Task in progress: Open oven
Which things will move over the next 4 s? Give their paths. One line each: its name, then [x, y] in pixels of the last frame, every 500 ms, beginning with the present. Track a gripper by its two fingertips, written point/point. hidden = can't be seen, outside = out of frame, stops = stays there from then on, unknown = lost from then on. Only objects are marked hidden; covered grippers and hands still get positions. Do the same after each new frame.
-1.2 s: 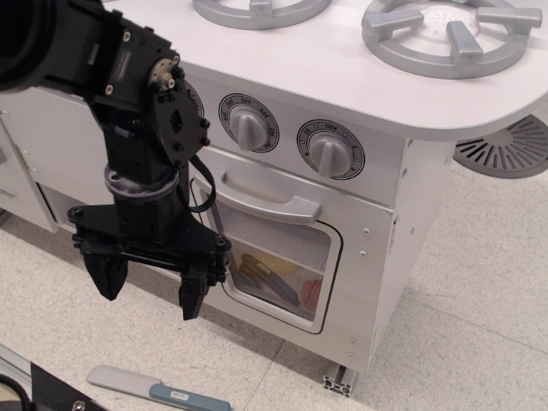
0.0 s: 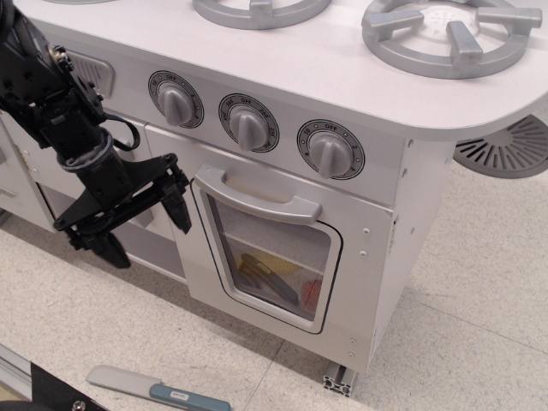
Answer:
white oven door with window and handle: [273, 250] [273, 250] [273, 250] [271, 255] [261, 294] [258, 323] [258, 325] [259, 330] [281, 355]
black robot gripper: [127, 266]/[187, 232] [163, 247]/[214, 207] [190, 237]/[235, 194] [202, 242]/[246, 200] [159, 300]/[219, 264] [99, 297]/[177, 271] [116, 265]/[188, 241] [129, 292]/[200, 266] [158, 351]/[229, 318]

